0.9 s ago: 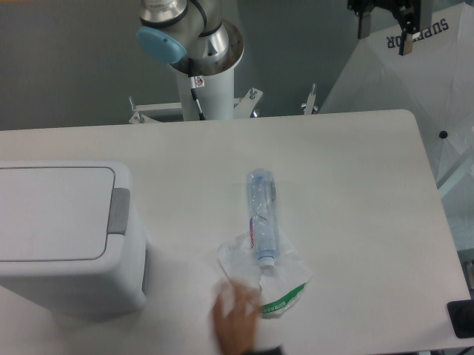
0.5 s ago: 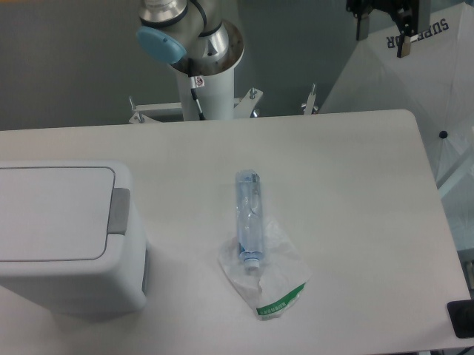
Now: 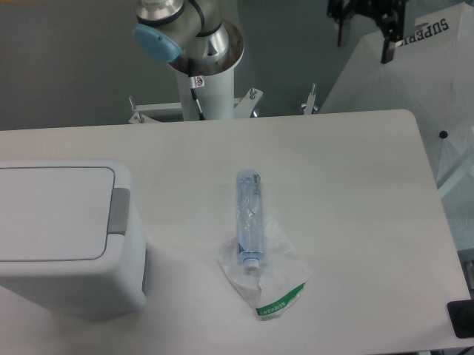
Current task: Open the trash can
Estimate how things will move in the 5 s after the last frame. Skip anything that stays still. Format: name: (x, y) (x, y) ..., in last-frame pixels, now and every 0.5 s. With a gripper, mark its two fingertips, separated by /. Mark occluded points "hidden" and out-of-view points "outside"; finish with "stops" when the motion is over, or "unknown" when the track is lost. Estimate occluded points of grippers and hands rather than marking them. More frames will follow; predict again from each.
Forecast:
gripper: (386, 60)/(345, 45) (344, 84)/(292, 73) (303, 123)/(247, 113) (238, 187)/(179, 179) (208, 211)/(149, 202) (205, 216)/(146, 207) (187, 224)/(129, 214) (183, 230)/(126, 219) stops

